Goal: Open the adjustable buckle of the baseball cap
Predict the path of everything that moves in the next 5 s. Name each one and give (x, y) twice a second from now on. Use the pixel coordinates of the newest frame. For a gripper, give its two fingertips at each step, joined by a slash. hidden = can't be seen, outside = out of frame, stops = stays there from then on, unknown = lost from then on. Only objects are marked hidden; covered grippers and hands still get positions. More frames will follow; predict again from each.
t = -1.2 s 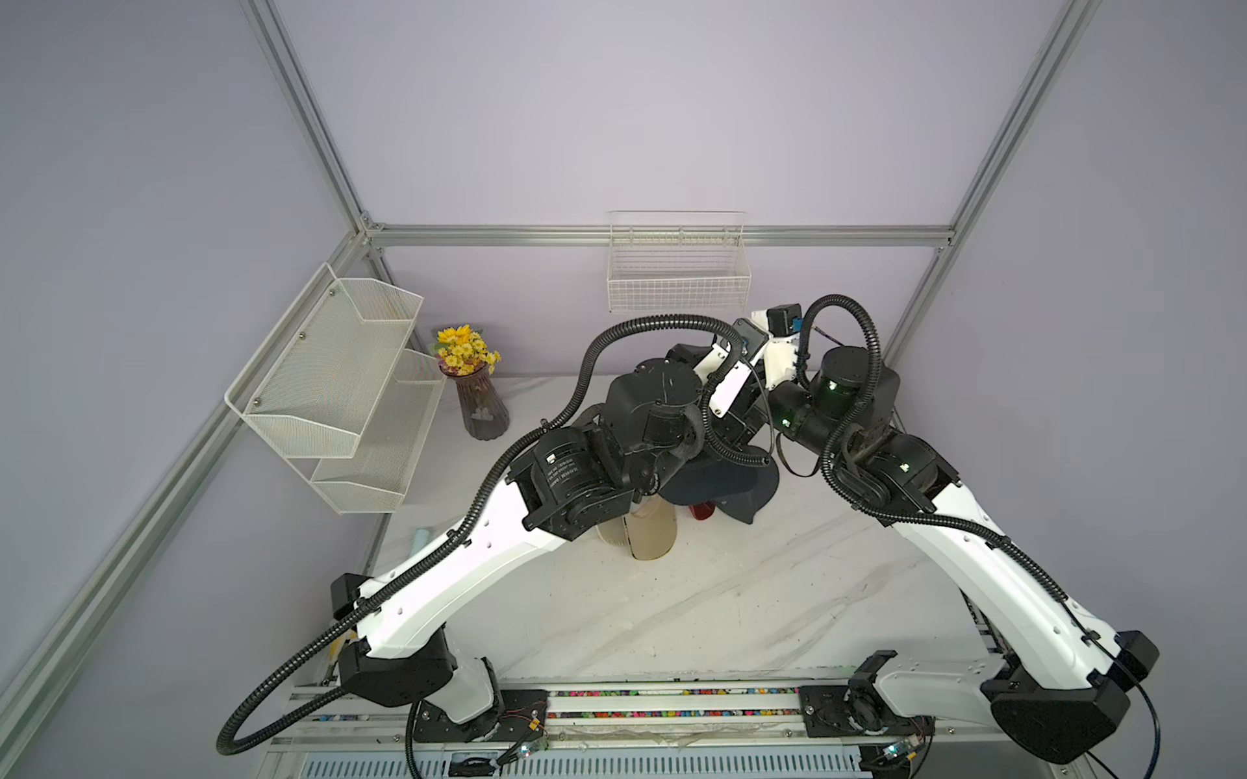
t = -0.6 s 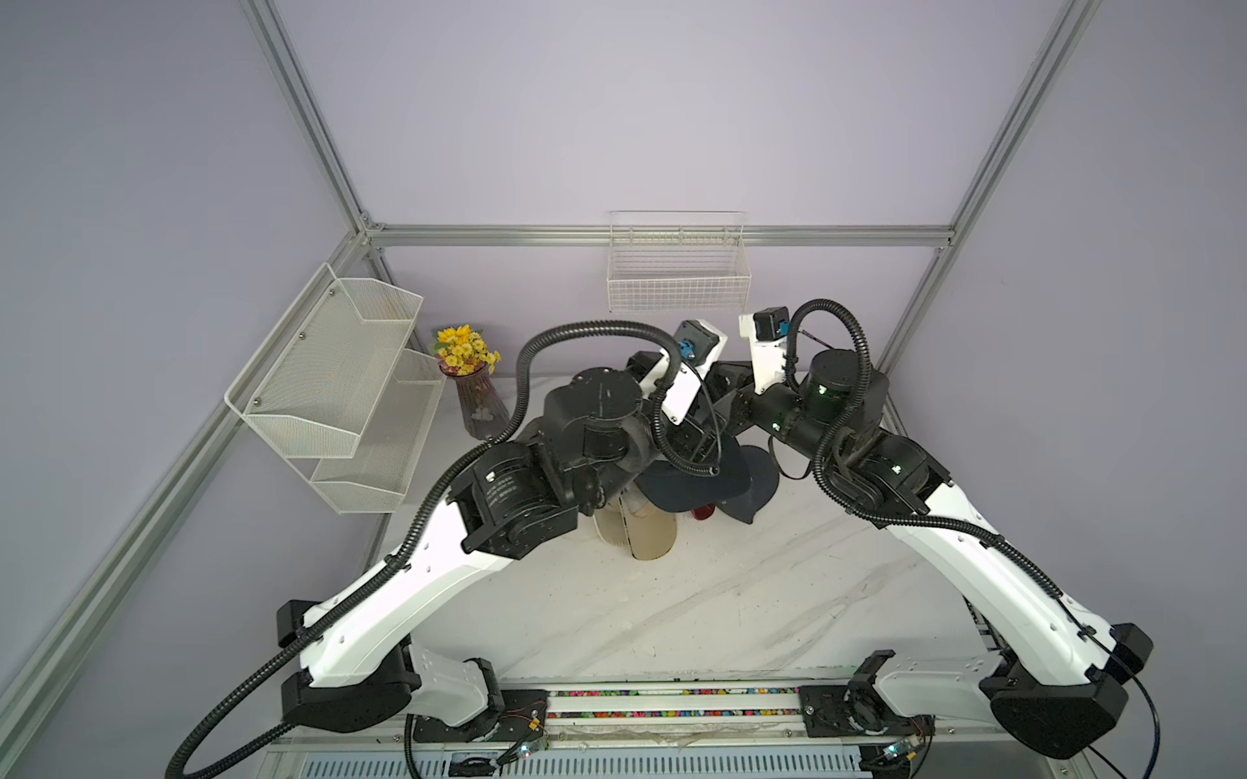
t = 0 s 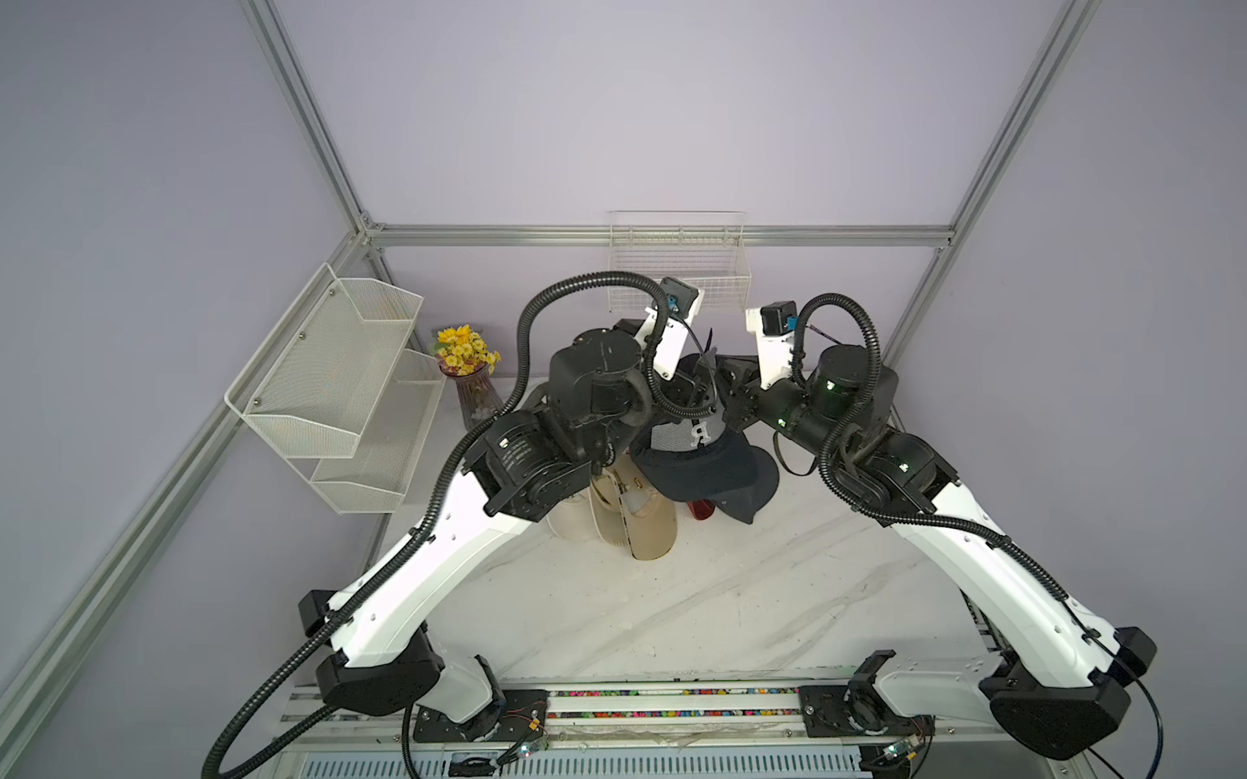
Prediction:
robot's left gripper: (663, 324)/(713, 351) (675, 312)/(724, 338) (693, 325)/(715, 336) (698, 359)/(699, 359) (643, 359)/(698, 385) (662, 344)/(720, 379) (679, 345)/(708, 363) (692, 353)/(693, 353) (691, 353)/(693, 354) (696, 358)/(697, 359) (693, 371)/(694, 372)
robot's right gripper: (707, 362)/(708, 361) (705, 366)/(707, 366) (705, 367)/(706, 366) (712, 353)/(714, 353) (718, 324)/(719, 324) (710, 332)/(711, 332) (706, 339)/(707, 338) (706, 341)/(709, 340) (690, 367)/(705, 358) (700, 360)/(700, 359) (709, 350)/(710, 350)

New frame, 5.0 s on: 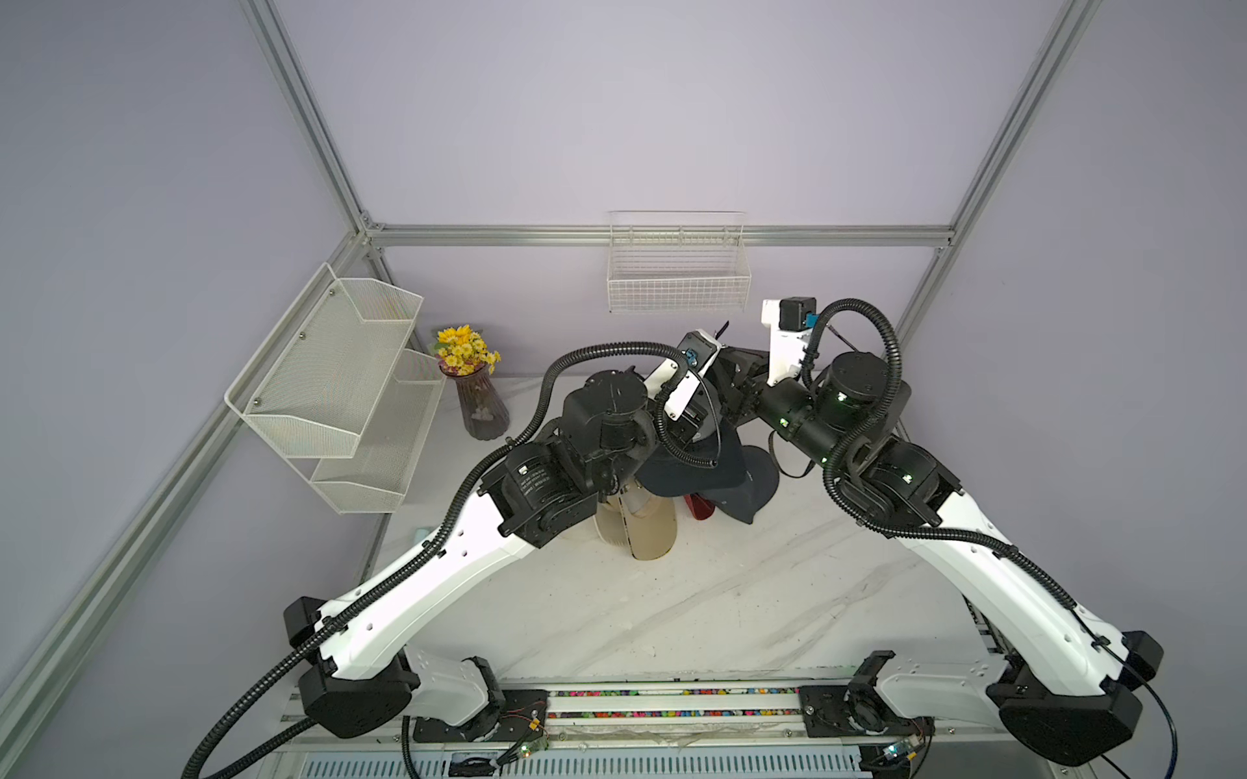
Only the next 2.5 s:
navy baseball cap: (688, 425) (711, 403) (636, 465) (631, 477) stops
robot's left gripper: (693, 371)/(694, 372) (646, 405)/(647, 406) (529, 392)/(579, 402) (432, 491)/(485, 473) (441, 502)/(488, 486) (464, 485)/(512, 477)
robot's right gripper: (709, 350)/(710, 350) (726, 336)/(727, 336) (667, 395)/(711, 388) (818, 442)/(866, 457) (792, 472)/(835, 478) (793, 452)/(836, 457)

